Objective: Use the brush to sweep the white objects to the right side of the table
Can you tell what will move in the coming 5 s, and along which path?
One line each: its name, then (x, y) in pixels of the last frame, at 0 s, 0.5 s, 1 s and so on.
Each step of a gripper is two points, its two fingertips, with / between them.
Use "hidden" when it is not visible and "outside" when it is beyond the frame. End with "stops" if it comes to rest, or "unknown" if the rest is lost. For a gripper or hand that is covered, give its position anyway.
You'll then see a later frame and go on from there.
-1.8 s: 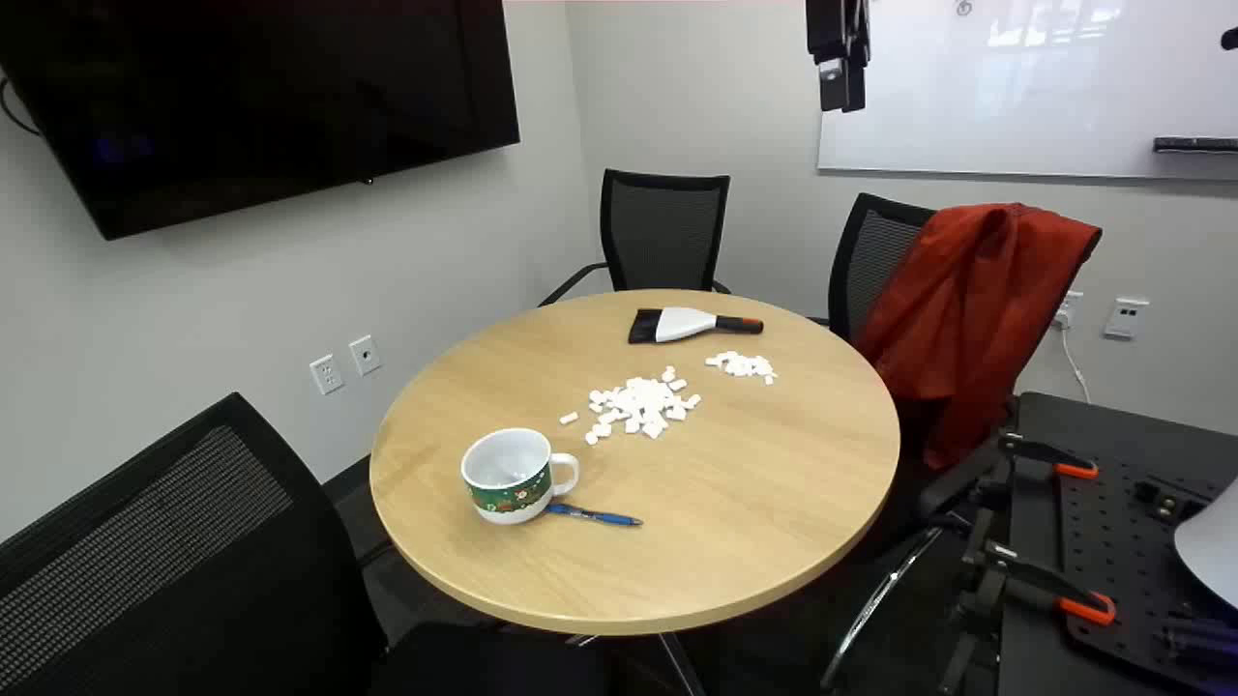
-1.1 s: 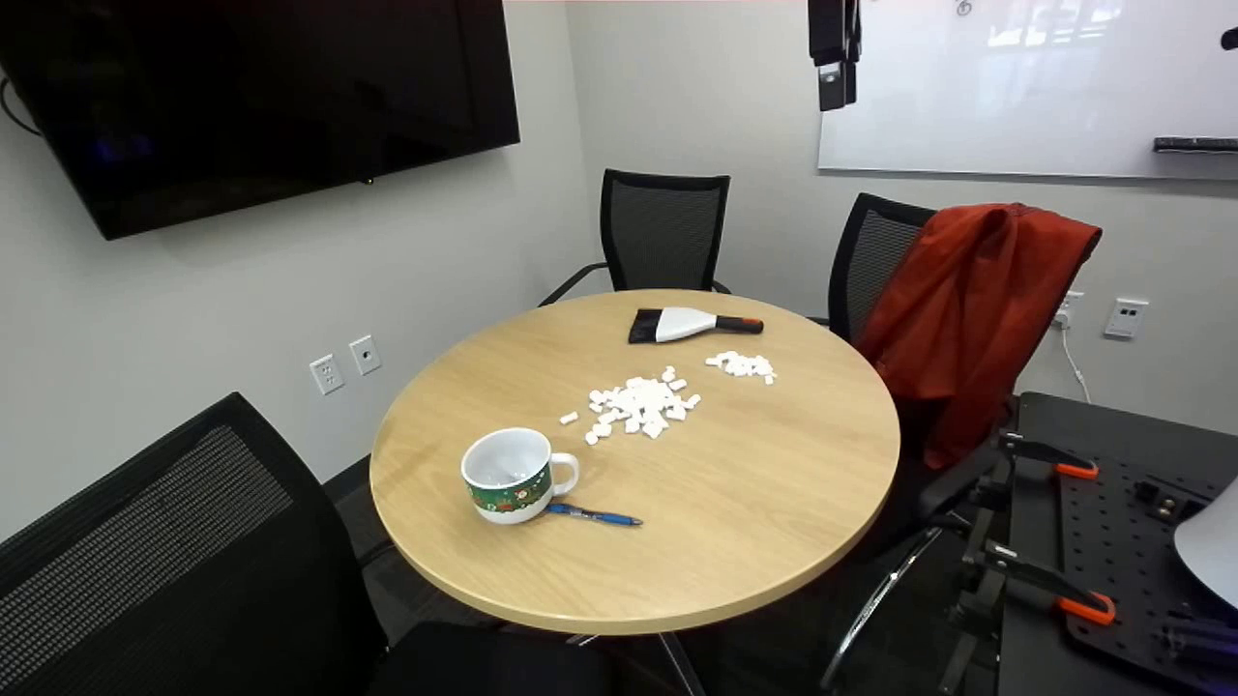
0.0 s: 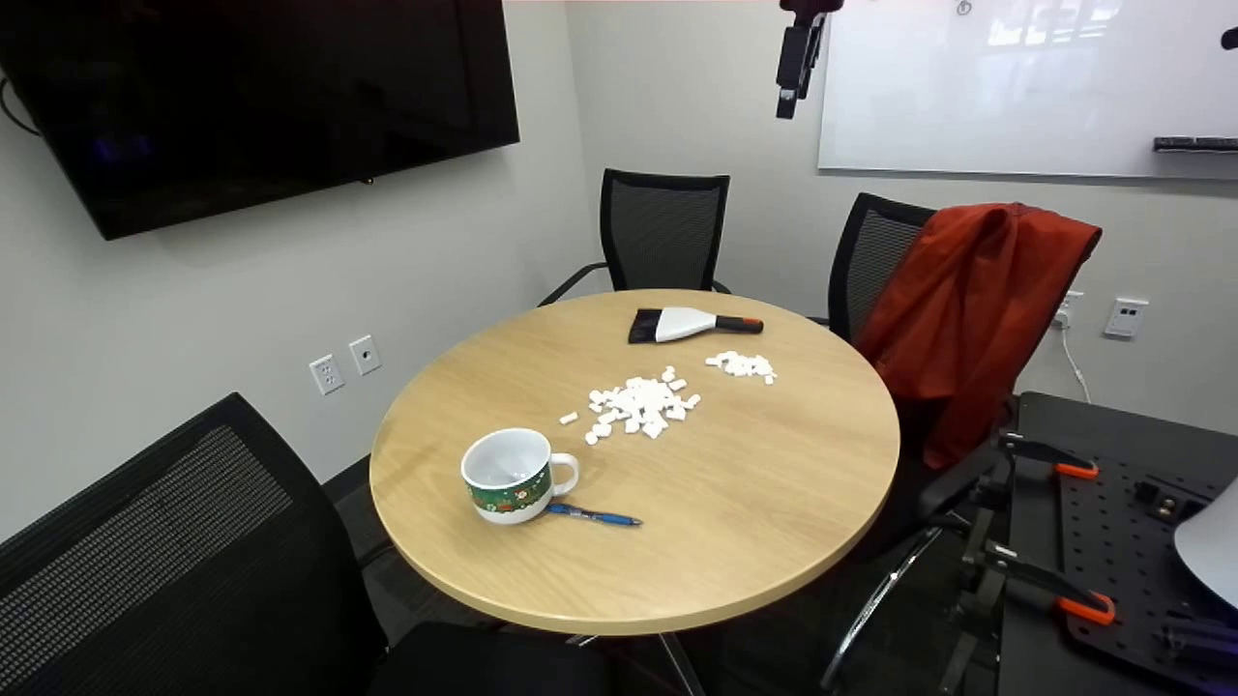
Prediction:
gripper: (796, 96)/(785, 115) (783, 168)/(778, 190) (788, 201)/(789, 222) (790, 214)/(789, 234) (773, 261)/(767, 281) (755, 276)/(747, 296) (756, 284)/(756, 307) (757, 289)/(759, 313) (753, 299)/(754, 323) (743, 300)/(742, 324) (740, 304)/(740, 328)

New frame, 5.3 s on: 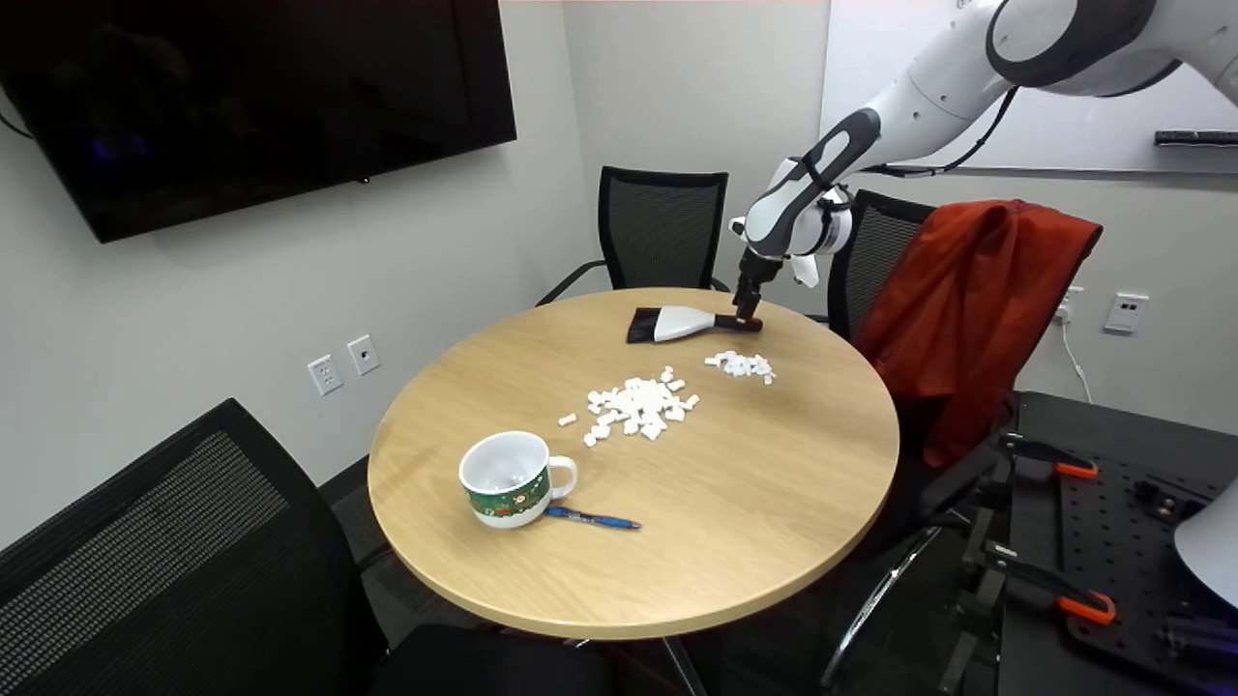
white hand brush with black bristles: (685, 325) (685, 325) (685, 325) (685, 325) (682, 321) (678, 323) (669, 318) (659, 313) (643, 317) (608, 344) (594, 365)
gripper: (737, 305)/(737, 328) (737, 301)/(736, 323) (730, 305)/(728, 327) (727, 312)/(726, 330) (724, 318)/(723, 327) (720, 317)/(720, 326) (717, 292)/(718, 301) (720, 284)/(724, 294) (687, 284)/(695, 294) (654, 304)/(664, 314) (637, 321)/(649, 331)

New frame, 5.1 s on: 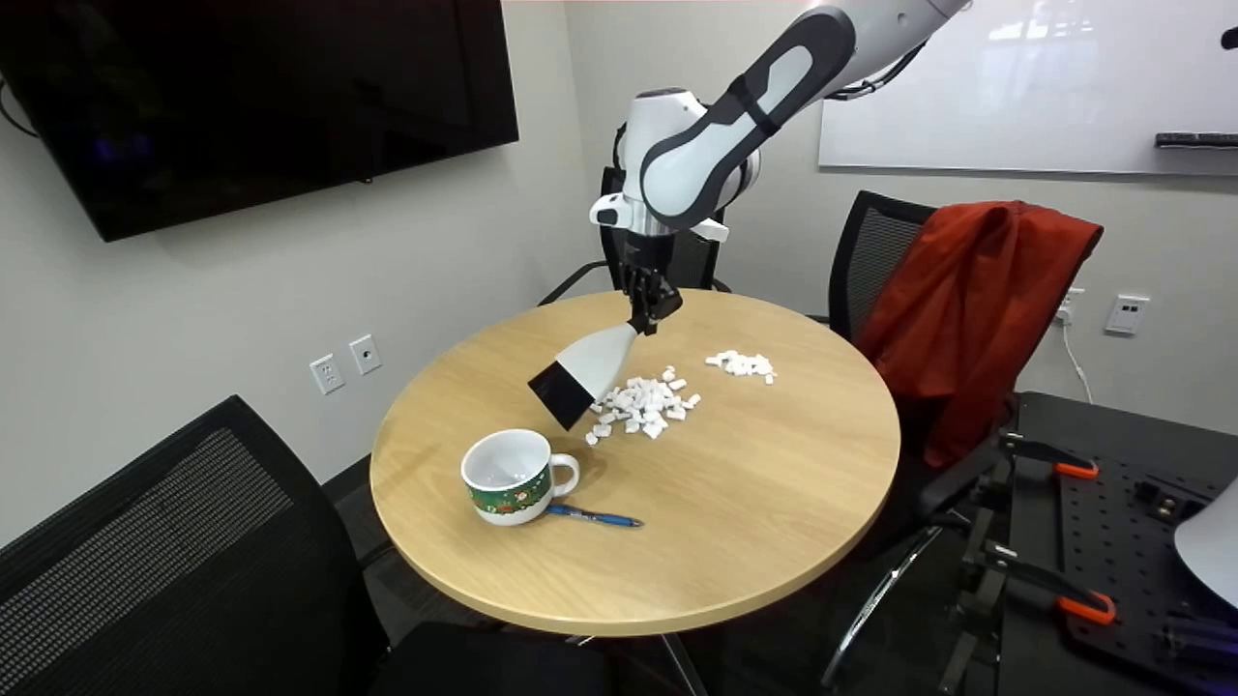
white hand brush with black bristles: (592, 367) (597, 379) (603, 389) (630, 384) (668, 370) (720, 347) (736, 331) (702, 331) (672, 372) (694, 380) (742, 357)
large pile of white pieces: (638, 404) (638, 404) (641, 404) (658, 404) (683, 402) (712, 397) (721, 395) (722, 394) (722, 394) (730, 389) (743, 380)
gripper: (637, 322)/(648, 332) (640, 335)/(650, 346) (644, 346)/(654, 356) (663, 340)/(673, 351) (710, 328)/(720, 336) (759, 308)/(769, 315) (785, 291)/(796, 298) (740, 281)/(752, 289) (696, 321)/(713, 327) (698, 341)/(716, 346) (750, 308)/(768, 312)

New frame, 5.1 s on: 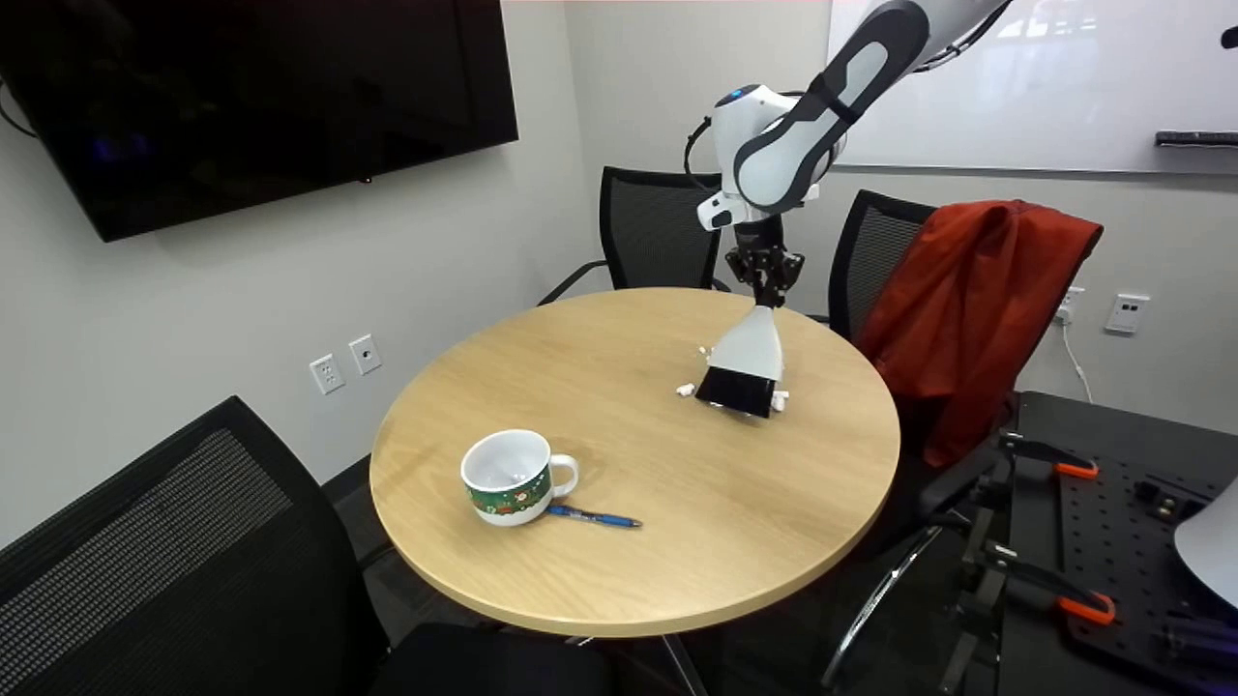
white hand brush with black bristles: (749, 354) (800, 315) (774, 314) (713, 317) (728, 317) (743, 317) (754, 320) (734, 340) (714, 359) (702, 384) (741, 399)
large pile of white pieces: (745, 379) (778, 365) (780, 365) (780, 365) (784, 364) stops
gripper: (759, 302)/(777, 305) (811, 261)/(828, 263) (790, 265)/(807, 268) (733, 268)/(750, 274) (703, 293)/(719, 298) (719, 302)/(734, 307) (783, 262)/(799, 266) (781, 255)/(796, 259) (736, 279)/(753, 284) (702, 323)/(723, 327) (711, 348)/(732, 345)

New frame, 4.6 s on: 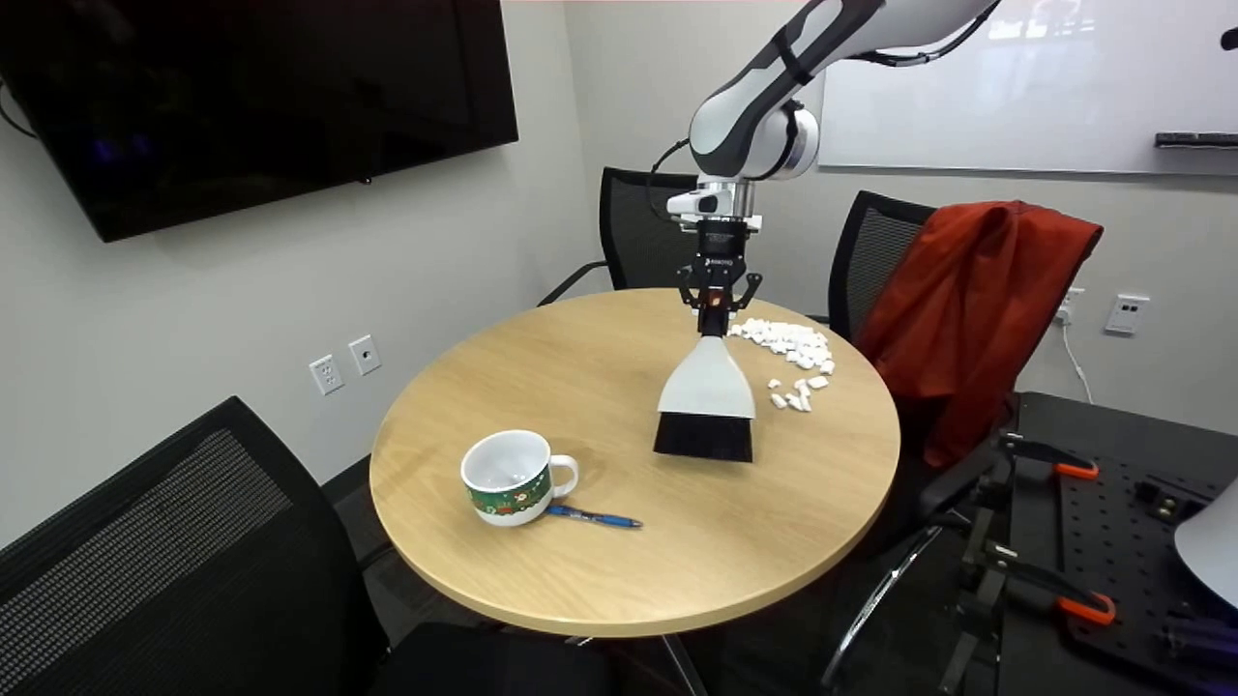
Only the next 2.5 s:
white hand brush with black bristles: (706, 392) (750, 401) (768, 400) stops
gripper: (701, 330)/(723, 333) (715, 348)/(735, 345) (718, 359)/(735, 352) (709, 372)/(738, 360) (699, 354)/(746, 347) (704, 320)/(755, 317)

